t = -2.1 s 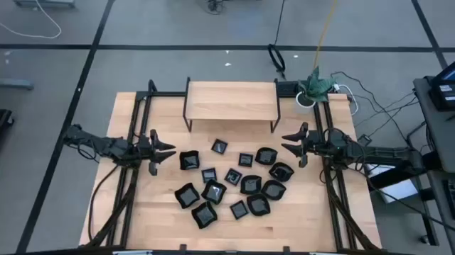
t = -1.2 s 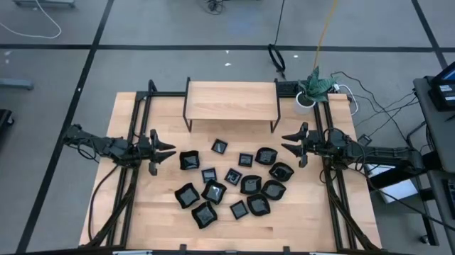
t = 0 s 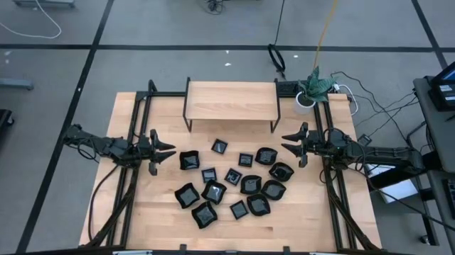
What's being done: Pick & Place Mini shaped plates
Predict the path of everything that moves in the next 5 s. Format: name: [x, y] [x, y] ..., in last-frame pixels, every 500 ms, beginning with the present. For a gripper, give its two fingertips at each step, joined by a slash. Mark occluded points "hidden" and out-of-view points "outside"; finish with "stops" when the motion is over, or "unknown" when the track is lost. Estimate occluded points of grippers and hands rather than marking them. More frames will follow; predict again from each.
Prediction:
black leaf-shaped mini plate: [266, 156] [266, 156] [266, 156] [266, 156] [266, 156] [266, 156] [266, 155] [262, 152] [256, 147] [252, 134] [259, 98]
robot's right gripper: [281, 146]/[282, 140] [281, 145]/[282, 139] [282, 141]/[282, 136] [281, 139]/[281, 131] [270, 157]/[275, 147] [269, 151]/[274, 142] [269, 150]/[272, 145] [270, 147]/[270, 147] [263, 149]/[263, 149] [257, 126]/[257, 126] [270, 94]/[270, 94]

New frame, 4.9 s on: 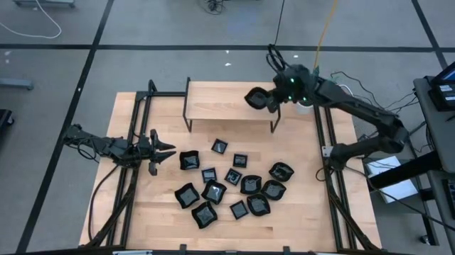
black leaf-shaped mini plate: [282, 171] [282, 171] [282, 171] [282, 171] [282, 171] [282, 171] [282, 171] [281, 173] [281, 174] [269, 168] [258, 138]
robot's right gripper: [268, 93]/[268, 93] [270, 95]/[270, 95] [272, 92]/[275, 90] [271, 108]/[275, 102] [279, 154]/[281, 147] [281, 168]/[283, 161] [282, 169]/[284, 162] [281, 168]/[282, 164] [281, 166]/[281, 166] [270, 157]/[270, 157] [260, 130]/[260, 130]

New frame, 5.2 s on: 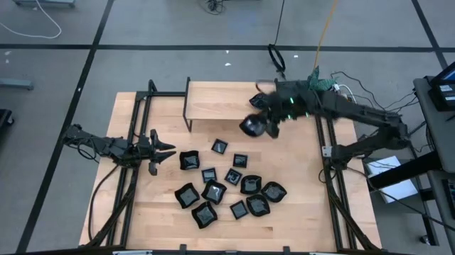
black leaf-shaped mini plate: [253, 125] [263, 93] [264, 99] [263, 104] stops
robot's right gripper: [257, 112]/[257, 112] [268, 85]/[268, 85] [267, 91]/[267, 91] [266, 94]/[267, 94] [265, 93]/[267, 88] [257, 162]/[257, 147] [270, 179]/[272, 166] [270, 184]/[271, 173] [270, 188]/[271, 179] [272, 185]/[272, 180] [273, 181]/[273, 179]

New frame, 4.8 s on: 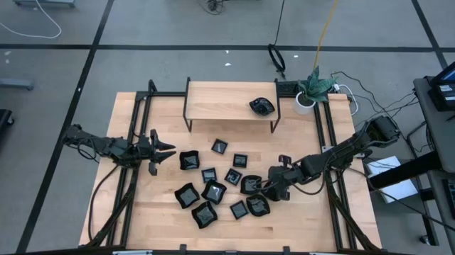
black leaf-shaped mini plate: [274, 191] [273, 190] [272, 190] [264, 160] [257, 130] [258, 116] [261, 107] stops
robot's right gripper: [272, 182]/[273, 178] [273, 180]/[273, 180] [271, 180]/[271, 180] [266, 165]/[266, 165] [260, 120]/[260, 120] [266, 93]/[266, 93] [266, 93]/[266, 93] [264, 95]/[265, 94] [261, 105]/[262, 98] [246, 175]/[245, 163] [252, 186]/[254, 175]

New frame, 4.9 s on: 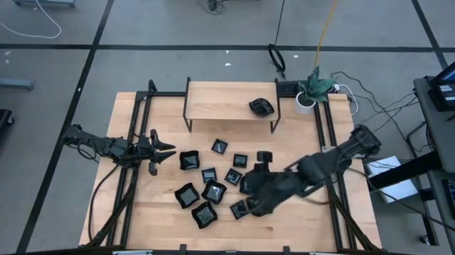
black leaf-shaped mini plate: [258, 205] [258, 205] [258, 205] [264, 199] [267, 195] [268, 195] [268, 195] [268, 194] [267, 192] [266, 187] [257, 150]
robot's right gripper: [247, 185]/[248, 174] [264, 196]/[266, 188] [260, 199]/[263, 192] [265, 196]/[267, 191] [271, 189]/[273, 184] [269, 185]/[269, 179] [269, 188]/[270, 183] [270, 187]/[270, 184] [270, 186]/[270, 186] [267, 177]/[267, 177] [261, 138]/[261, 138]

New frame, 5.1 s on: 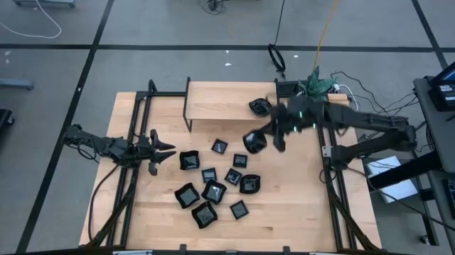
black leaf-shaped mini plate: [255, 142] [258, 104] [260, 105] stops
robot's right gripper: [259, 128]/[259, 128] [264, 96]/[264, 96] [267, 94]/[267, 94] [266, 97]/[266, 96] [261, 103]/[263, 99] [244, 166]/[243, 159] [249, 177]/[248, 170] [251, 178]/[251, 171] [252, 177]/[252, 173] [252, 176]/[252, 176] [248, 166]/[248, 166]

